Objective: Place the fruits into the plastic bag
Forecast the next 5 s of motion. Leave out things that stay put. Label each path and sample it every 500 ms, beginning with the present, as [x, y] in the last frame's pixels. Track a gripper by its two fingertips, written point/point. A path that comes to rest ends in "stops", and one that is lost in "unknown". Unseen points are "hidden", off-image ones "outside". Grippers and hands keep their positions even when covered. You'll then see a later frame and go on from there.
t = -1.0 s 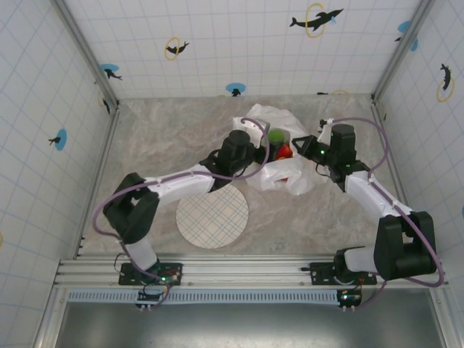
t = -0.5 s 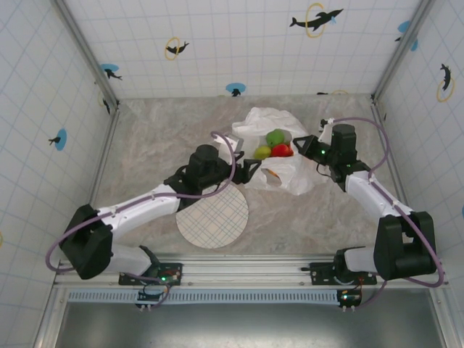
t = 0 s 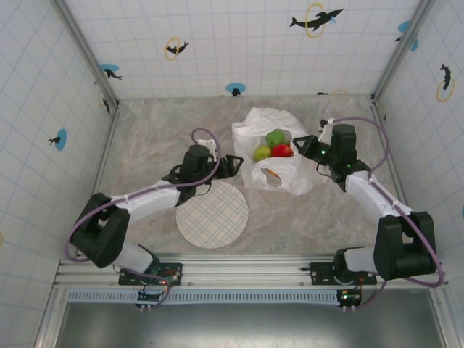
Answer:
white plastic bag: [277, 151] [277, 151] [278, 145] [280, 142] [280, 139] [278, 137] [275, 144] [272, 144] [268, 147] stops
red fruit: [281, 151] [281, 151] [288, 148] [289, 157] [286, 158] [280, 154] [278, 153] stops
robot's left gripper: [227, 162]/[242, 160] [246, 160]/[247, 160] [255, 144]/[255, 144] [261, 123]/[261, 123] [253, 124]/[253, 124] [249, 116]/[249, 116] [241, 122]/[247, 122] [229, 116]/[244, 118] [210, 119]/[232, 122] [166, 145]/[192, 140] [127, 185]/[151, 176]
robot's right gripper: [294, 140]/[294, 140] [294, 140]/[294, 140] [301, 136]/[301, 136] [314, 127]/[314, 127] [302, 136]/[302, 136] [304, 129]/[304, 129] [305, 133]/[307, 134] [307, 122]/[316, 126] [316, 108]/[333, 117] [330, 120]/[354, 129] [326, 180]/[352, 187]

